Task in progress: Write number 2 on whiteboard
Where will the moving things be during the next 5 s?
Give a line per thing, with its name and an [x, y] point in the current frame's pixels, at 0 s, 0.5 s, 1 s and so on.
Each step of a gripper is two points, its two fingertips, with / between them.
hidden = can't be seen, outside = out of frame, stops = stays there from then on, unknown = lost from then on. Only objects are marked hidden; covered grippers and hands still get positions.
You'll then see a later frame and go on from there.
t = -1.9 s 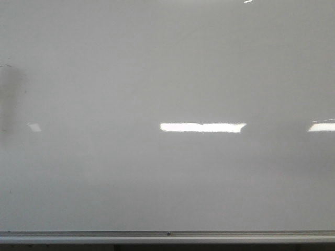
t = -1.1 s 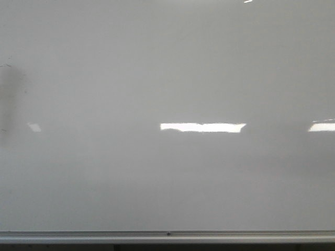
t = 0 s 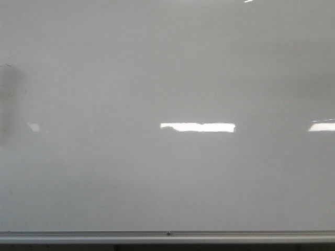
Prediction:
whiteboard marker with taped barrel: hidden hidden hidden hidden hidden hidden hidden hidden [7, 15] [64, 30] [113, 47]
left gripper: outside outside outside outside [2, 86]/[0, 86] [5, 90]/[0, 89] [7, 93]/[0, 92] outside [17, 39]/[5, 25] [63, 65]/[55, 41] [104, 90]/[103, 57]

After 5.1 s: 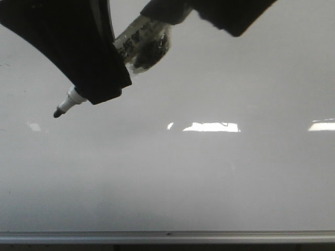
whiteboard marker with taped barrel: [122, 51] [131, 53] [140, 55] [149, 56] [304, 6] [334, 23] [329, 10] [303, 30] [309, 50] [313, 64] [326, 45]
left gripper: [111, 95]/[111, 60] [104, 87]/[110, 58] [96, 79]/[109, 55] [88, 71]/[107, 52] outside outside outside outside outside outside outside
right gripper: [222, 29]/[175, 3] [216, 30]/[176, 5] [209, 32]/[176, 8] [202, 33]/[177, 10] outside outside outside [318, 37]/[316, 22] [324, 60]/[319, 40] [328, 81]/[321, 59] outside

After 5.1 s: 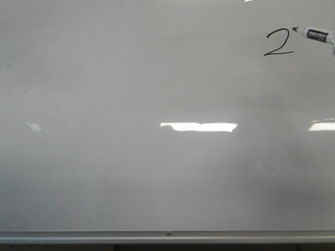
whiteboard marker with taped barrel: [330, 38] [301, 7] [295, 7] [288, 6] [263, 13] [232, 24] hidden hidden hidden [0, 73] [0, 72]
left gripper: outside [117, 5]/[131, 0] [235, 57]/[255, 33] [280, 72]/[298, 41] [246, 67]/[259, 37] [203, 69]/[212, 42] outside outside outside [23, 81]/[0, 79] outside

